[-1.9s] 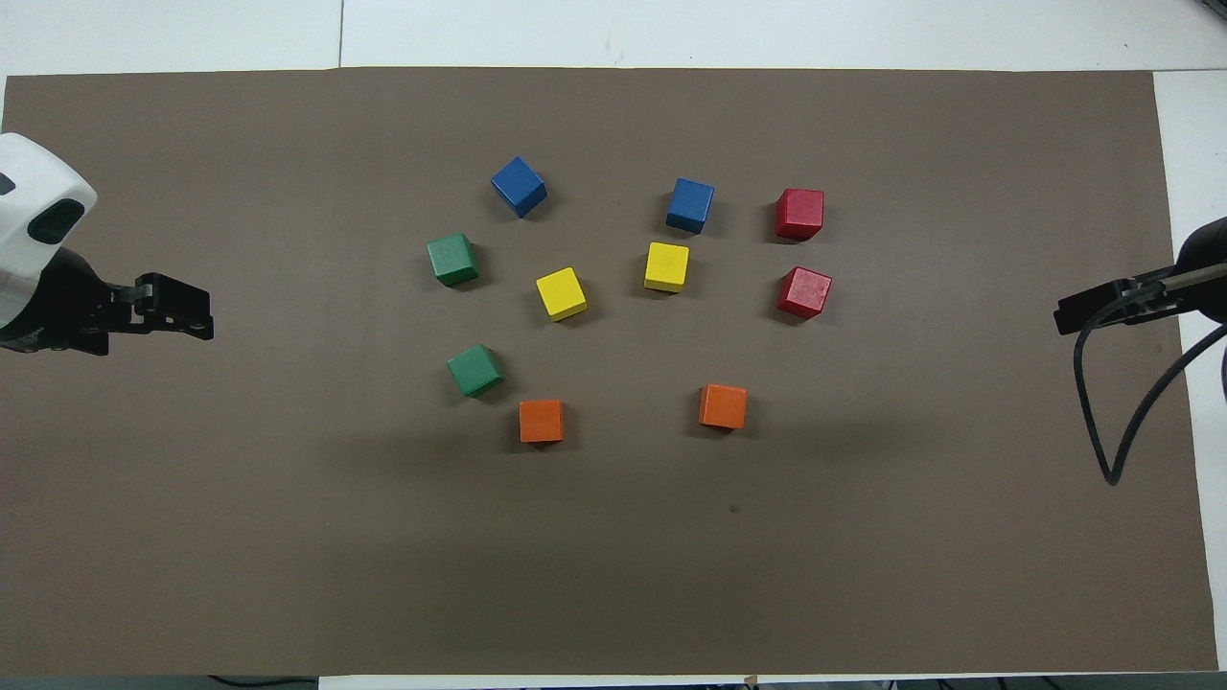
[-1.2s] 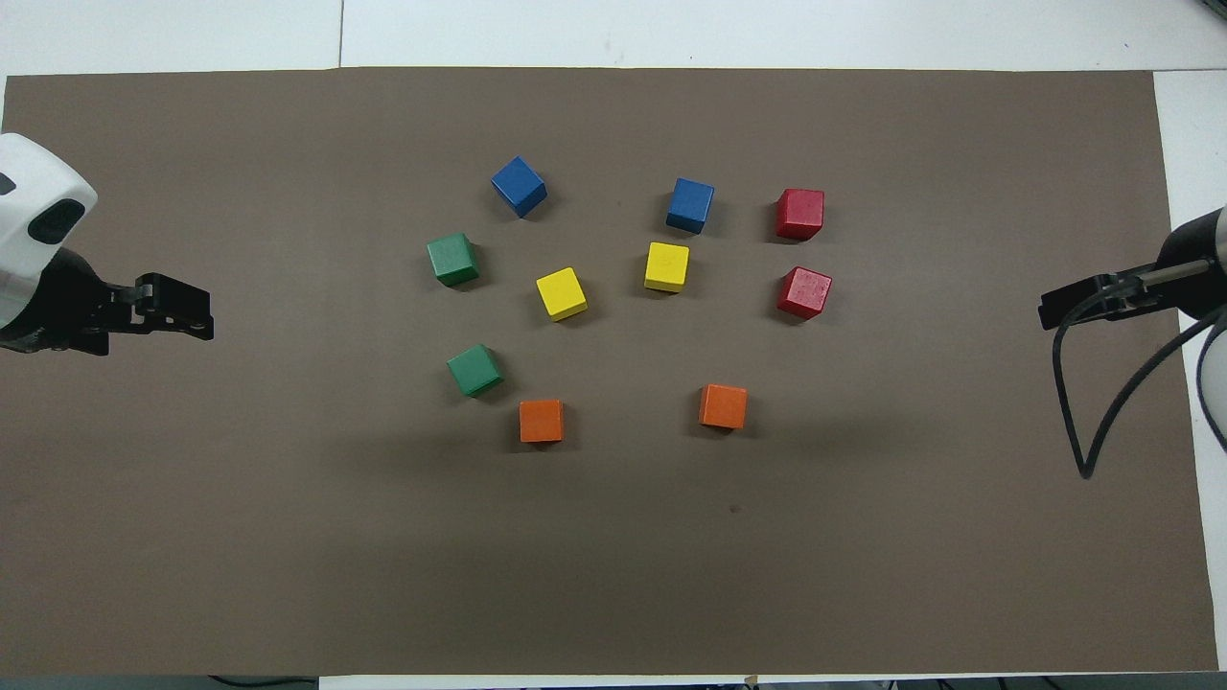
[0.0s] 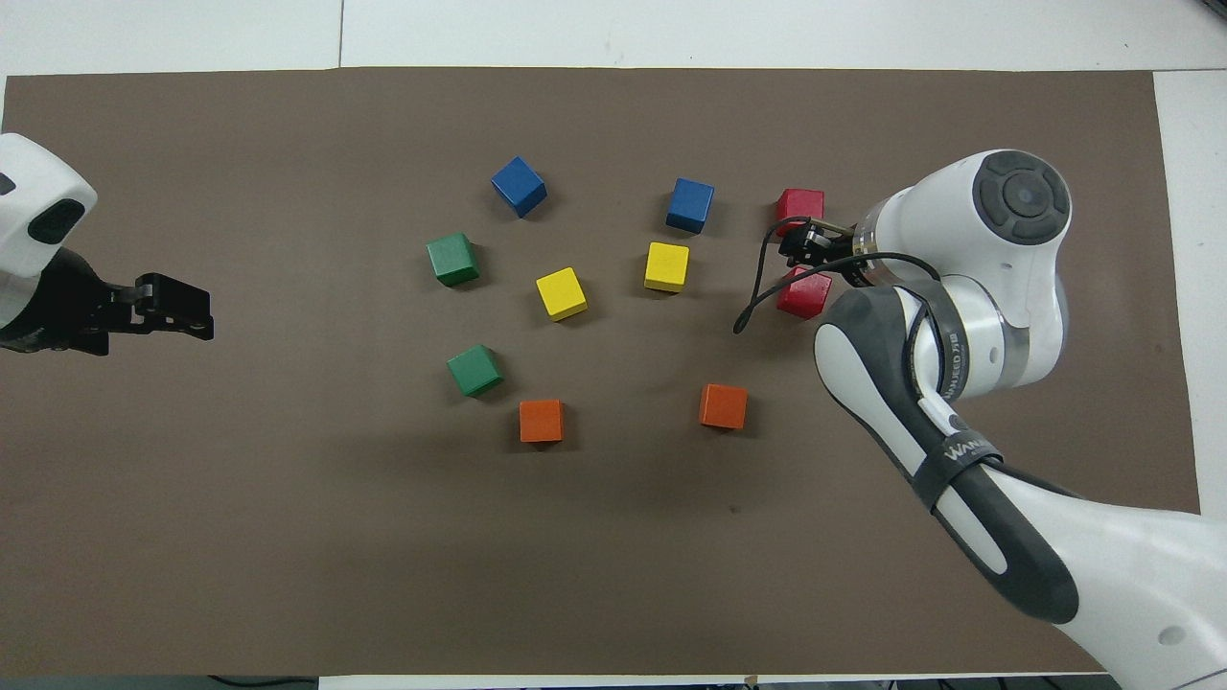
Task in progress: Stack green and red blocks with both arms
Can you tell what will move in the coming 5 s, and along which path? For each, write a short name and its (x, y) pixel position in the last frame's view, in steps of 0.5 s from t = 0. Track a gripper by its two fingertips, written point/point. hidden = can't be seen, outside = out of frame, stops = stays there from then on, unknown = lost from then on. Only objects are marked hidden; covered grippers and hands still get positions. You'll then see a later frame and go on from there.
red block: (805, 291) (794, 289) (796, 287) (864, 292) (964, 303) (971, 309) (972, 310) hidden (972, 310) stops
robot's left gripper: (201, 327)/(102, 342) (201, 327)/(102, 342) (201, 327)/(102, 342) (201, 327)/(102, 342) (201, 327)/(102, 342) (253, 335)/(157, 349) (436, 339)/(362, 365) (467, 329)/(404, 359) (496, 326)/(437, 359) (501, 334)/(444, 369) (501, 348)/(460, 374)
robot's right gripper: (836, 287)/(775, 260) (807, 292)/(759, 273) (806, 289)/(770, 276) (923, 280)/(882, 277) (976, 302)/(937, 306) (987, 304)/(946, 307) (1008, 279)/(940, 287) (939, 215)/(865, 217) (853, 204)/(784, 198) (841, 198)/(775, 191) (820, 214)/(768, 209)

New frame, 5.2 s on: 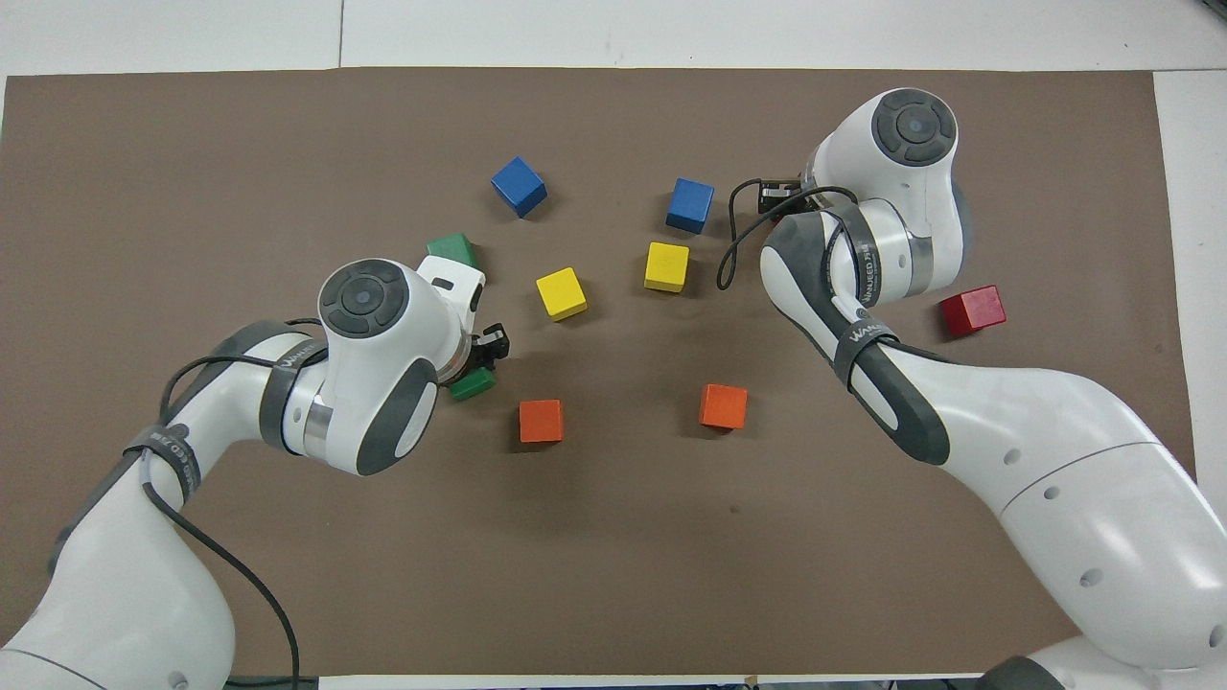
red block: hidden hidden (969, 276) (991, 299) stops
green block: (468, 376) (377, 365) (250, 356) stops
green block: (453, 259) (453, 259) (453, 259) (453, 259) (453, 259) (453, 259) (453, 259) (453, 259) (453, 260) (452, 262) (378, 270)
robot's left gripper: (488, 358)/(454, 375) (326, 347)/(286, 352) (280, 350)/(243, 347) (279, 348)/(242, 346) (280, 355)/(244, 353) (285, 345)/(226, 345) (397, 252)/(331, 279) (465, 240)/(405, 271) (479, 246)/(421, 275) (470, 254)/(436, 277) (423, 259)/(388, 279)
robot's right gripper: (813, 213)/(775, 210) (852, 213)/(813, 213) (982, 271)/(941, 278) (1010, 290)/(971, 300) (1009, 289)/(969, 299) (1008, 288)/(968, 298) (1023, 283)/(955, 299) (1060, 249)/(984, 268) (1149, 288)/(1059, 309) (1166, 327)/(1072, 346) (1159, 310)/(1064, 326)

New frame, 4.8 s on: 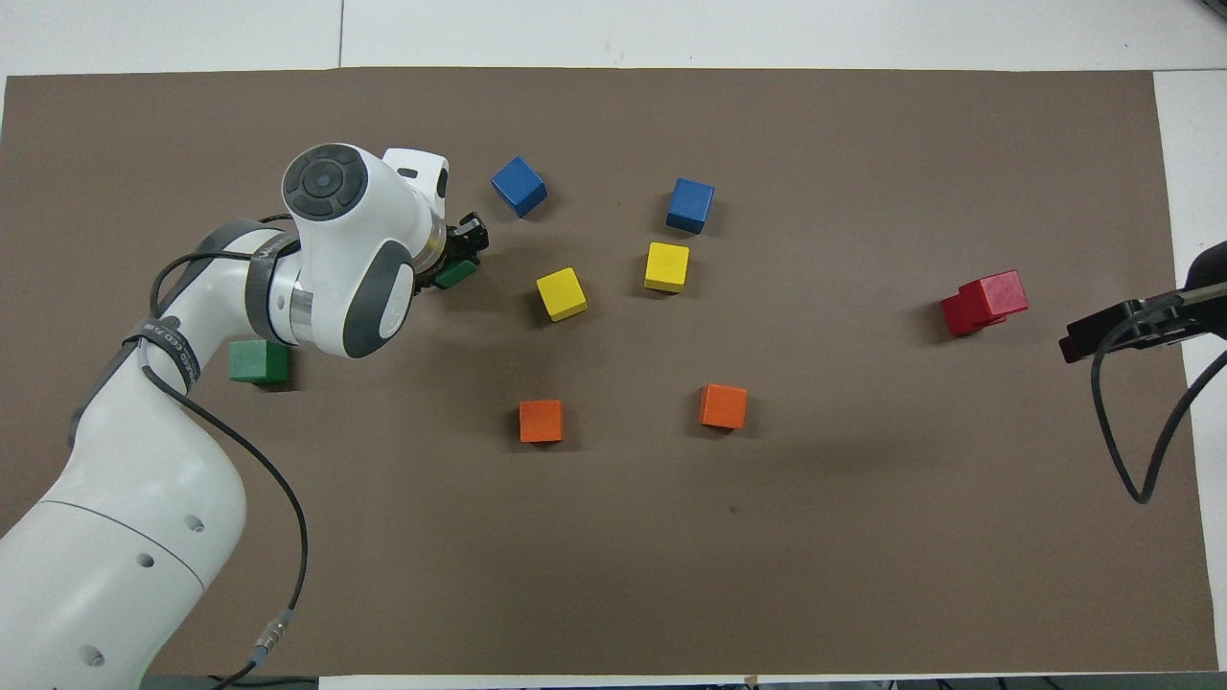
green block: (451, 264) (291, 278) (217, 302) (216, 325) (194, 347) (210, 354) (223, 356) stops
robot's left gripper: (465, 260)/(434, 282) (325, 274)/(284, 288) (249, 309)/(207, 313) (248, 331)/(207, 331) (229, 357)/(187, 357) (238, 364)/(196, 365) (249, 363)/(207, 367) (258, 361)/(217, 366) (271, 361)/(202, 370) (243, 351)/(167, 361) (220, 333)/(136, 342)
robot's right gripper: (1164, 330)/(1069, 346) (1149, 296)/(1050, 311) (1134, 293)/(1038, 305) stops

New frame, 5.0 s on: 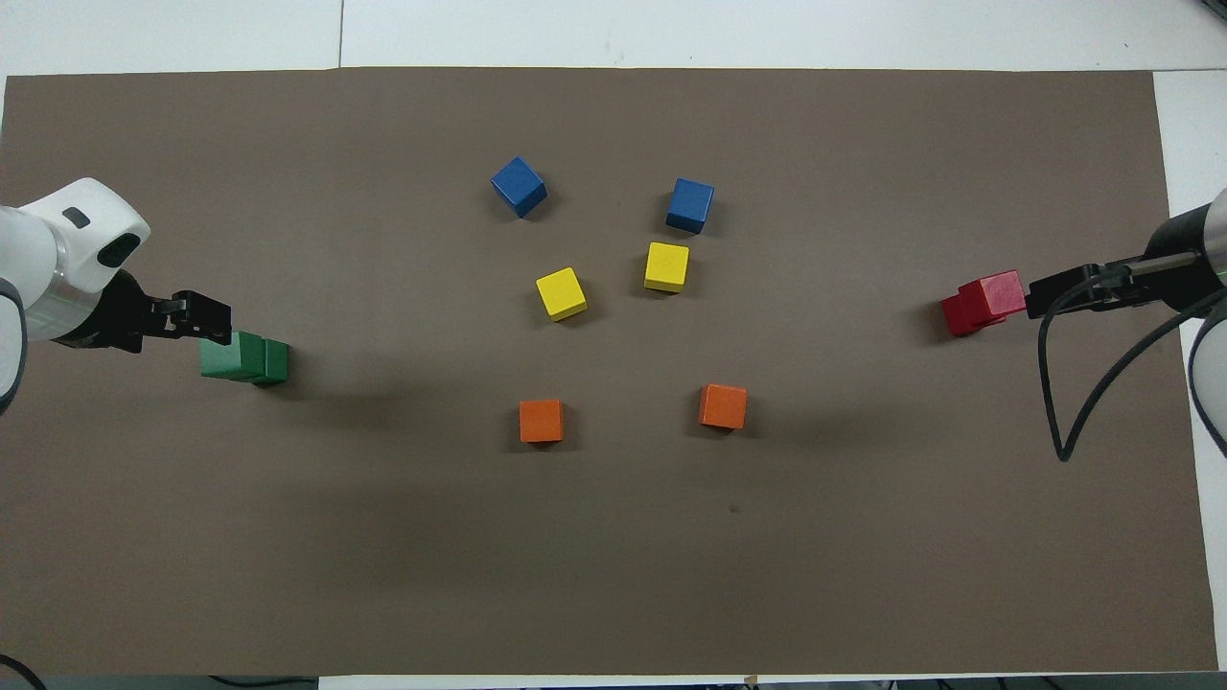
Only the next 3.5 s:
robot's left gripper: (220, 333)/(136, 341) (233, 333)/(147, 338) (247, 345)/(161, 349) (243, 342)/(154, 351) (230, 346)/(139, 351) (181, 370)/(76, 375) (163, 358)/(52, 364) (182, 332)/(74, 335)

